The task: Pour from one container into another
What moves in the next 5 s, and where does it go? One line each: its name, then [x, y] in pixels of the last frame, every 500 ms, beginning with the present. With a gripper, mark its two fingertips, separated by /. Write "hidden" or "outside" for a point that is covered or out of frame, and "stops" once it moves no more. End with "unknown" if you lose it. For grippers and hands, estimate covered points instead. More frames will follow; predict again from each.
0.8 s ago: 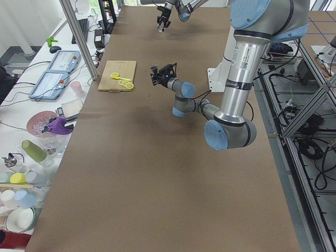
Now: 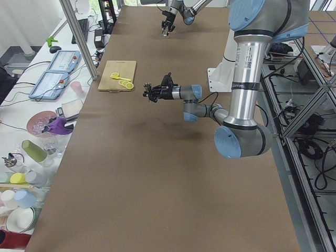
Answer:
steel jigger: [149, 93] [147, 101] [147, 107] [147, 111] [147, 113] [147, 115] stops
robot's left gripper: [144, 94]/[145, 92] [141, 106]/[142, 103] [141, 112]/[141, 109] [143, 115]/[143, 113] [142, 116]/[142, 114] [142, 116]/[141, 113] [142, 117]/[141, 112] [142, 117]/[141, 111] [143, 118]/[142, 109] [144, 116]/[143, 106] [145, 113]/[144, 103]
robot's right gripper: [167, 36]/[163, 34] [168, 36]/[164, 35] [168, 36]/[165, 35] [169, 36]/[165, 35] [170, 37]/[164, 34] [171, 36]/[164, 33] [172, 34]/[165, 32] [174, 29]/[166, 27] [178, 23]/[171, 21] [175, 19]/[170, 17] [170, 15]/[166, 12]

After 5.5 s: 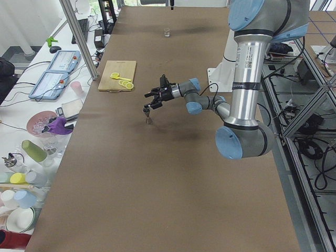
robot's left gripper: [144, 107]/[145, 97] [136, 98]/[138, 89] [129, 92]/[135, 85] [124, 99]/[133, 92] [123, 110]/[133, 102] [122, 117]/[131, 108] [127, 131]/[135, 119] [140, 157]/[147, 142] [155, 180]/[161, 162] [161, 187]/[165, 167] [159, 187]/[164, 168]
robot's right gripper: [172, 11]/[171, 7] [178, 7]/[177, 2] [182, 1]/outside stops

